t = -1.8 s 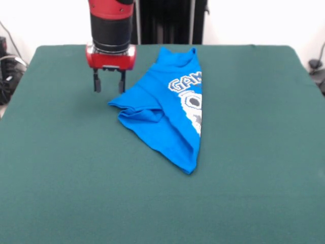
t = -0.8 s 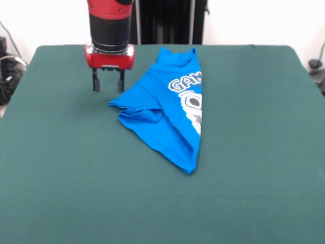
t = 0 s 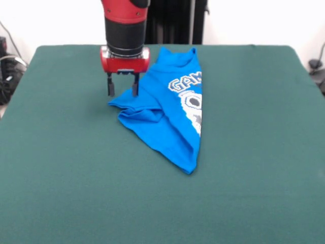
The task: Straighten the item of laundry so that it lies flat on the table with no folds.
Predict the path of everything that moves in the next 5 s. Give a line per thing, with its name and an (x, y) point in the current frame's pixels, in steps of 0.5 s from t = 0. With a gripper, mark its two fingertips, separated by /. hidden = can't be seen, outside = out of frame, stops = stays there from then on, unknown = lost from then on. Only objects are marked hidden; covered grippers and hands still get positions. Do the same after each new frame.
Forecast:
blue T-shirt: (168, 107) (168, 107) (167, 107) (167, 107) (167, 107) (167, 106) (169, 106) (170, 105) (171, 93) (177, 82) (185, 80)
gripper: (133, 96)/(115, 96) (136, 99)/(119, 99) (136, 99)/(121, 99) (130, 100)/(130, 100) (130, 99)/(130, 99) (128, 86)/(128, 86) (140, 70)/(140, 70) (173, 55)/(173, 55) (203, 41)/(203, 41) (222, 33)/(222, 33) (238, 32)/(238, 32)

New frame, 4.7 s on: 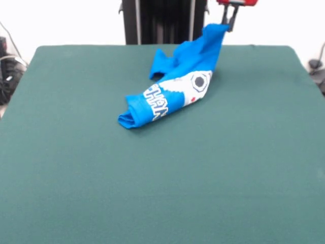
blue T-shirt: (179, 81) (186, 80) (187, 82) (188, 82) (195, 81) (201, 81) (206, 80) (212, 79) (217, 77) stops
gripper: (228, 32)/(228, 32) (241, 31)/(241, 31) (235, 41)/(235, 41) (236, 45)/(236, 45) (249, 45)/(249, 45) (261, 47)/(261, 47) (269, 52)/(269, 52) (274, 54)/(274, 54) (286, 53)/(286, 53) (297, 55)/(282, 51) (296, 56)/(280, 52)

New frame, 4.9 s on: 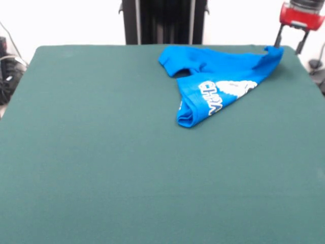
gripper: (297, 56)/(280, 51) (297, 55)/(280, 50) (281, 34)/(262, 30) (246, 6)/(227, 1) (189, 14)/(173, 8) (184, 36)/(167, 31) (206, 49)/(188, 47) (213, 55)/(196, 53) (212, 62)/(196, 60) (211, 69)/(195, 67) (210, 75)/(193, 73)

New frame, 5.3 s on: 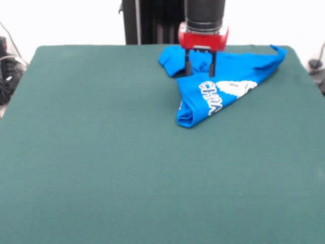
gripper: (210, 78)/(192, 76) (210, 82)/(192, 80) (209, 84)/(192, 82) (199, 82)/(182, 80) (184, 78)/(168, 76) (186, 81)/(170, 79) (194, 81)/(178, 81) (200, 78)/(185, 77) (197, 77)/(189, 77) (193, 77)/(193, 77) (195, 76)/(195, 76)

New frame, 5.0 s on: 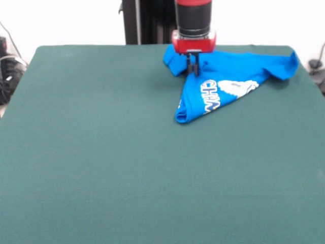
blue T-shirt: (223, 76) (223, 77) (225, 78) (227, 79) (228, 78) (229, 77) (230, 78) (231, 82) (234, 88) (240, 99) (245, 111)
gripper: (194, 76)/(194, 76) (202, 73)/(202, 73) (221, 70)/(221, 70) (236, 70)/(236, 70) (260, 76)/(260, 76) (279, 81)/(279, 81) (285, 86)/(285, 86) (281, 94)/(281, 94) (286, 101)/(286, 101) (301, 109)/(301, 109) (316, 111)/(289, 110)

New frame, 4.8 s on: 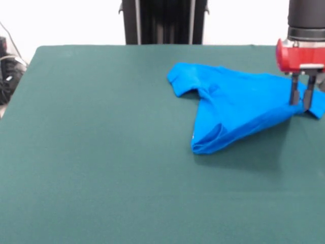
blue T-shirt: (242, 104) (250, 120) stops
gripper: (305, 111)/(302, 111) (314, 111)/(287, 110) (310, 111)/(284, 110) (279, 112)/(251, 110) (250, 117)/(224, 114) (251, 117)/(226, 114) (243, 122)/(218, 118) (234, 130)/(212, 127) (235, 132)/(214, 129) (234, 137)/(214, 133) (233, 140)/(213, 137)

